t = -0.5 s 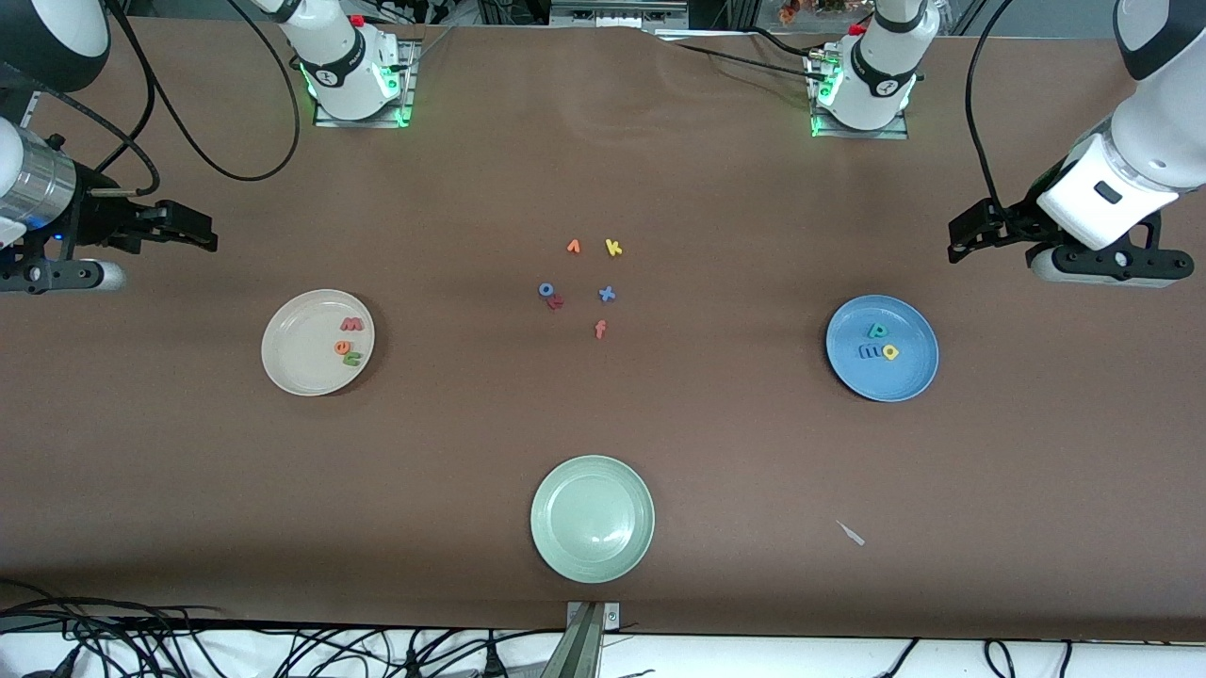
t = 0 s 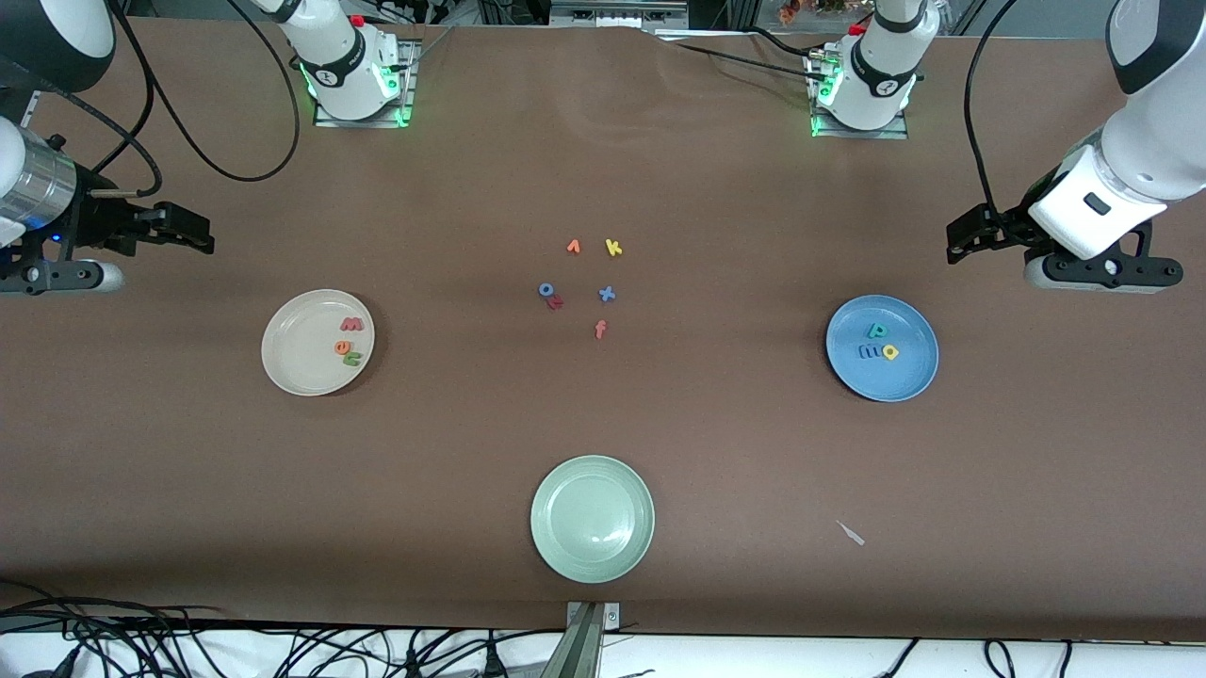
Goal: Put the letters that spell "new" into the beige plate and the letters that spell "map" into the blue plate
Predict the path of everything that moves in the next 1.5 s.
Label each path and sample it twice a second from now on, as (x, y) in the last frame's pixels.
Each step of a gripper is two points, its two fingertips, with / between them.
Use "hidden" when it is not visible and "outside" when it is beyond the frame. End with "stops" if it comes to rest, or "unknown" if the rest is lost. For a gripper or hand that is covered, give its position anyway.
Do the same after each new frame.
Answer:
robot's right gripper: (139, 250)/(209, 247) (126, 265)/(199, 263) stops

